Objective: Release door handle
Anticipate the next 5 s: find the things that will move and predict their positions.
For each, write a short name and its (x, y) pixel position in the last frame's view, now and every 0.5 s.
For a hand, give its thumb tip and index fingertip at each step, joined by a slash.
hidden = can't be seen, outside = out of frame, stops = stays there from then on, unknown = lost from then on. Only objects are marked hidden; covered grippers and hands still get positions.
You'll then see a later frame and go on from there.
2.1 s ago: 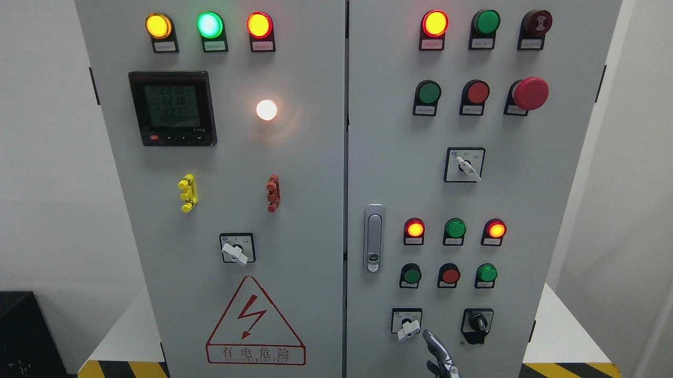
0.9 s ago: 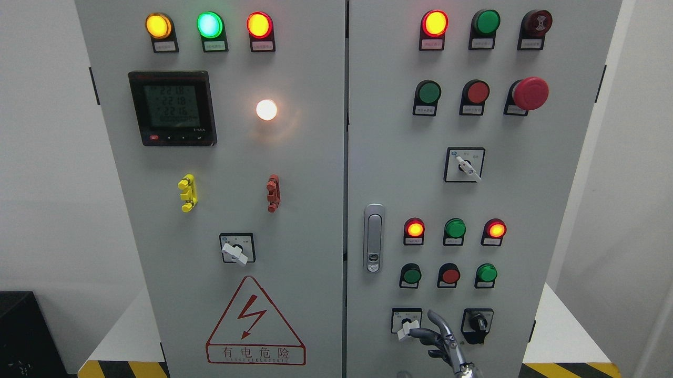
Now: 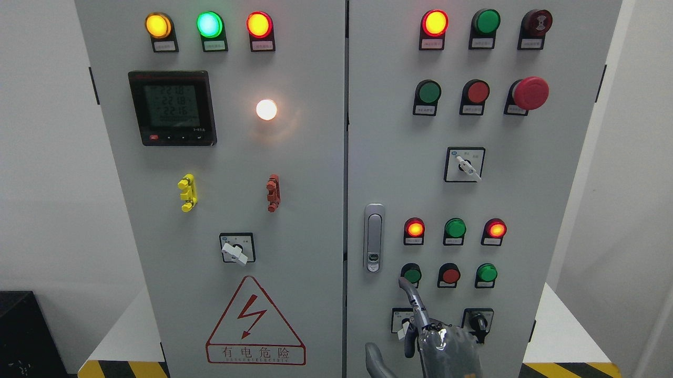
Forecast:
five-fingered robot hand: (370, 345)/(402, 279) (365, 335)/(389, 271) (363, 330)/(384, 266) (361, 324)/(379, 262) (360, 319)/(374, 257) (358, 319)/(373, 258) stops

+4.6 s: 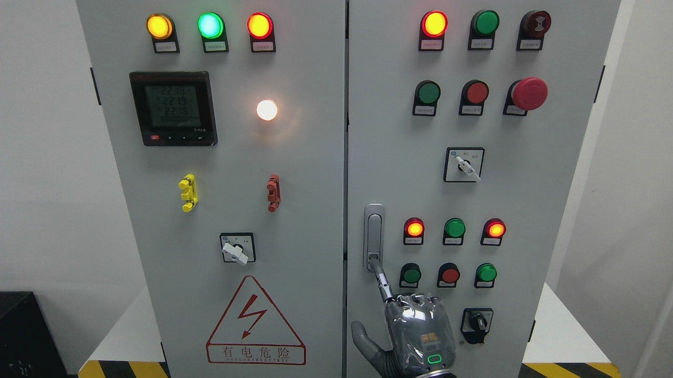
five-fingered robot hand: (355, 323)/(371, 259) (355, 324)/(371, 261) (355, 326)/(371, 262) (355, 329)/(371, 265) (355, 331)/(371, 267) (356, 329)/(372, 264) (359, 325)/(374, 264) (365, 314)/(384, 290) (364, 311)/(395, 293) (361, 300)/(396, 289) (358, 288)/(397, 286)

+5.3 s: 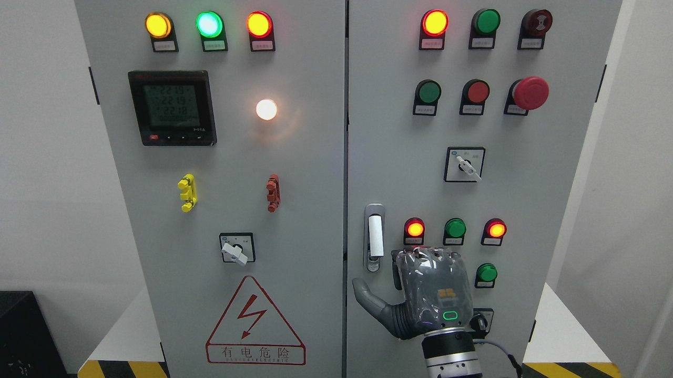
five-fingered robot hand: (356, 281)/(397, 283) (356, 270)/(396, 274) (357, 261)/(396, 266) (360, 255)/(398, 262) (364, 254)/(400, 264) (366, 254)/(401, 268) (367, 254)/(401, 269) stops

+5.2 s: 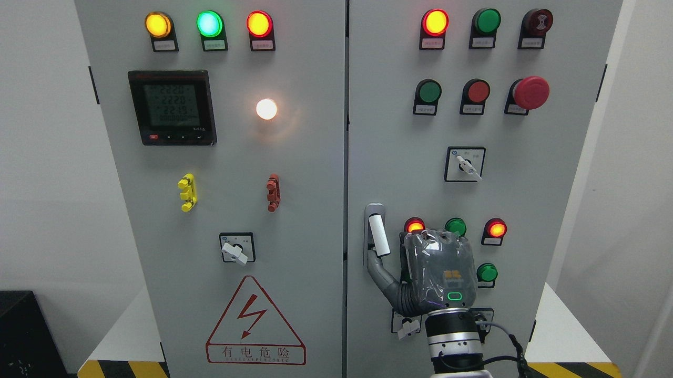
silver door handle lever: (379, 235) (381, 234) (382, 234) (383, 233) (384, 232) (386, 231) (387, 229) stops
five-fingered robot hand: (371, 250)/(404, 268) (375, 248)/(408, 266) (379, 247)/(411, 265) (382, 247)/(414, 265) (386, 246)/(416, 264) (389, 245)/(420, 263) (393, 244)/(423, 261) (397, 243)/(427, 259) (399, 240)/(428, 257) stops

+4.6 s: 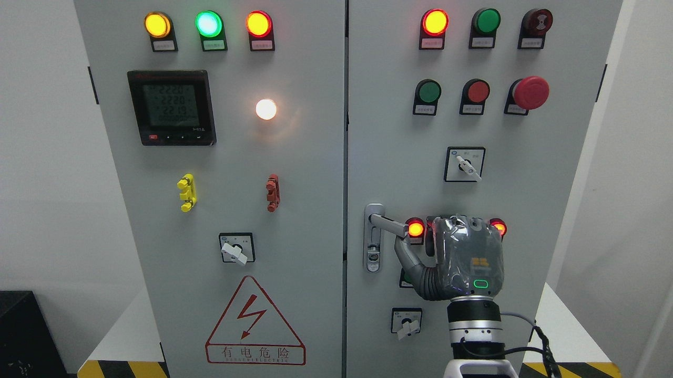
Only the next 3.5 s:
five-fingered robot hand: (400, 237)/(430, 253) (401, 236)/(431, 252) (402, 239)/(430, 256) (402, 251)/(431, 262) (402, 263)/(431, 269) (413, 286)/(439, 262) (430, 291)/(465, 235) (444, 284)/(491, 219)

